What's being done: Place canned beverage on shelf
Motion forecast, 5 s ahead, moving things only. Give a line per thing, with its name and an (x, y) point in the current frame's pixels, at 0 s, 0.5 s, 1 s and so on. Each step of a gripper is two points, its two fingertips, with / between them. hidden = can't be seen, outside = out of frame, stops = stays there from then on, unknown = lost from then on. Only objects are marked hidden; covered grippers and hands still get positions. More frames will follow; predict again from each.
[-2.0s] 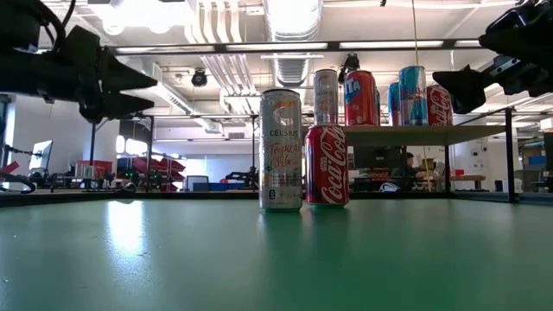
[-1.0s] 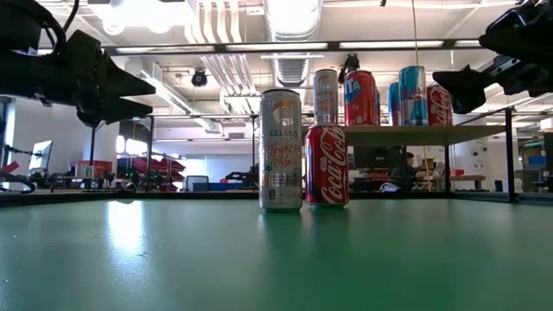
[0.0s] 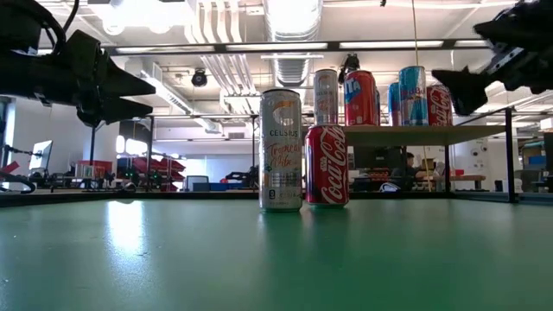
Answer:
red Coca-Cola can: (327, 167) (327, 167) (327, 167) (327, 167) (327, 167) (327, 167) (327, 167) (327, 167) (327, 167) (328, 167) (352, 148)
robot's right gripper: (476, 36)/(435, 74) (435, 31)/(429, 76) (424, 66)/(440, 97) (380, 94)/(405, 126) (367, 90)/(399, 114) (336, 112)/(367, 122) (312, 114)/(349, 125) (299, 127)/(343, 136) (298, 136)/(344, 147) (300, 138)/(340, 147) (321, 123)/(356, 130)

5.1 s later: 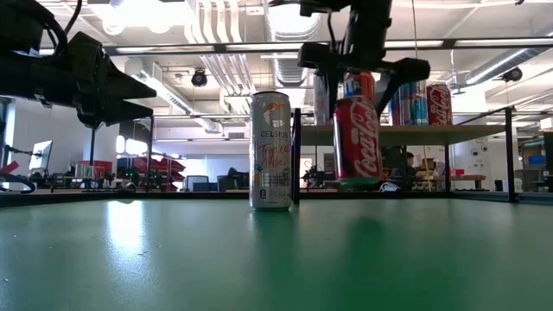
red Coca-Cola can: (358, 143) (395, 109) (429, 86) (446, 76) (459, 68) (469, 79) (466, 85) (462, 91) (459, 98) stops
robot's right gripper: (329, 115)/(364, 123) (366, 86)/(403, 91) (405, 68)/(444, 71) (422, 48)/(458, 55) (438, 48)/(472, 55) (445, 61)/(480, 64) (439, 72)/(472, 73) (438, 79)/(470, 81) (435, 84)/(467, 86) stops

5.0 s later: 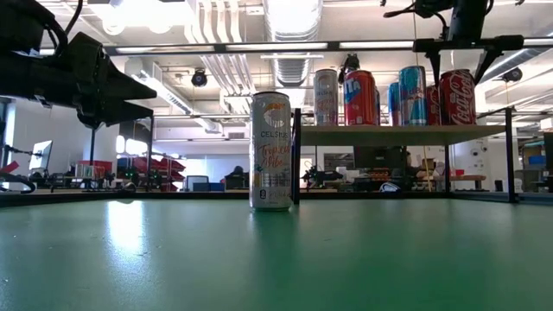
robot's right gripper: (435, 85)/(467, 87) (433, 85)/(471, 87) (437, 82)/(481, 85) (432, 56)/(476, 66) (391, 47)/(428, 64) (361, 53)/(399, 65) (341, 72)/(380, 81) (338, 91)/(375, 94) (336, 99)/(372, 101) (340, 100)/(371, 102) (344, 87)/(371, 88)

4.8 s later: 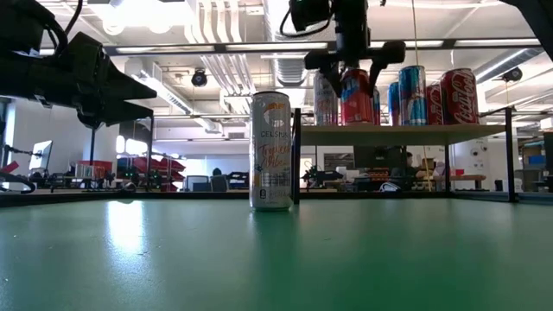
red Fanta can: (357, 98) (364, 84) (363, 89) (365, 93) (370, 96) (373, 98) stops
robot's right gripper: (343, 98)/(369, 99) (350, 76)/(378, 77) (346, 83)/(373, 86) (351, 81)/(377, 87) (355, 89)/(380, 94) (358, 91)/(384, 96) (360, 92)/(393, 98) (361, 89)/(396, 96) (360, 93)/(396, 100) (360, 94)/(396, 101) (360, 99)/(387, 104)

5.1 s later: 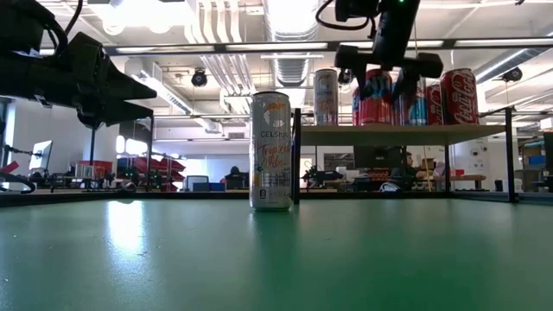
white Celsius can: (270, 151) (270, 151) (270, 151) (270, 151) (270, 151) (270, 151) (270, 151) (270, 151) (271, 151) (273, 151) (280, 144)
robot's right gripper: (362, 99)/(387, 103) (364, 96)/(387, 99) (371, 90)/(390, 93) (353, 52)/(376, 62) (313, 30)/(347, 57) (267, 51)/(314, 76) (254, 69)/(303, 84) (255, 87)/(299, 100) (254, 101)/(296, 112) (251, 118)/(294, 127) (261, 118)/(294, 125)

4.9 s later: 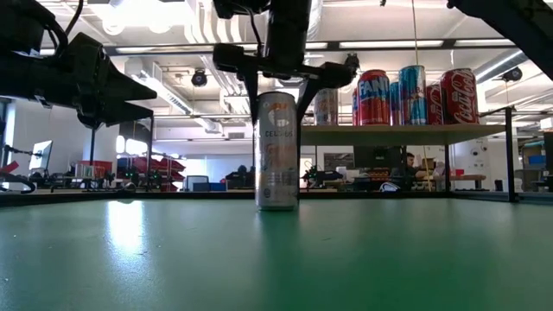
white Celsius can: (276, 151) (300, 99) (324, 74) (330, 75) (332, 81) (334, 87) (333, 88) (328, 91) stops
robot's right gripper: (257, 120)/(290, 127) (280, 76)/(311, 84) (312, 49)/(339, 57) (321, 61)/(345, 67) (324, 64)/(346, 70) (322, 74)/(343, 78) (319, 72)/(341, 77) (317, 72)/(344, 78) (317, 72)/(344, 78) (314, 68)/(345, 75) (312, 70)/(343, 76)

